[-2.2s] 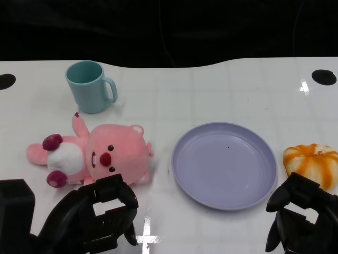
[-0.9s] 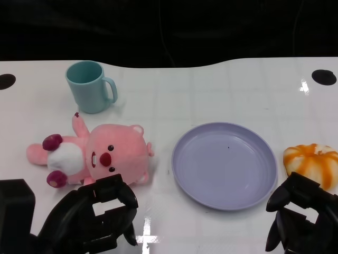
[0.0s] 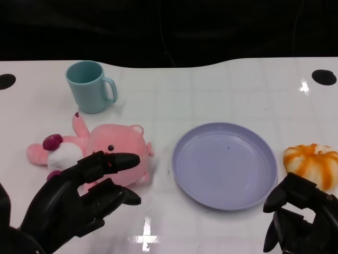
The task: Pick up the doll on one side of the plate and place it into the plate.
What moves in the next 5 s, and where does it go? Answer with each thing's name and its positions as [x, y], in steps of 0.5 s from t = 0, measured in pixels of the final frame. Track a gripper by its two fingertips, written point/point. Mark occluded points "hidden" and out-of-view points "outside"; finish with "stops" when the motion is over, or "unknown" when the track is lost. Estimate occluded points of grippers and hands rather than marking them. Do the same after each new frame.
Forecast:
pink plush doll: [97, 156] [97, 156] [97, 156] [97, 156] [97, 155] [97, 153] [98, 151] [98, 151] [97, 154] [100, 145] [116, 133]
left gripper: [140, 201]/[139, 160] [124, 198]/[129, 143] [105, 187]/[108, 112] [89, 177]/[100, 106] [84, 174]/[95, 114] [81, 172]/[91, 123] [84, 169]/[92, 130] [86, 168]/[94, 135] [83, 172]/[94, 138] [88, 168]/[91, 126] [104, 158]/[106, 107]

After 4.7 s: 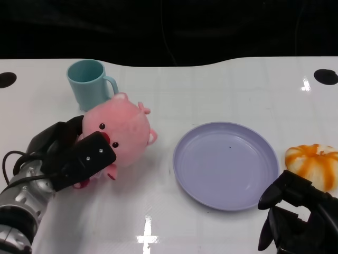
pink plush doll: [101, 140] [126, 128] [155, 123] [190, 131] [224, 139] [221, 143] [220, 140] stops
left gripper: [91, 165]/[90, 119] [113, 153]/[117, 99] [140, 147]/[147, 90] [171, 152]/[182, 98] [203, 156]/[217, 105] [214, 156]/[231, 95] [207, 160]/[223, 90] [185, 170]/[198, 93] [158, 194]/[170, 127] [139, 186]/[160, 170] [132, 196]/[146, 193]
right gripper: [271, 209]/[259, 208] [271, 209]/[258, 208] [271, 210]/[259, 209] [273, 211]/[261, 210] [276, 213]/[264, 212] stops

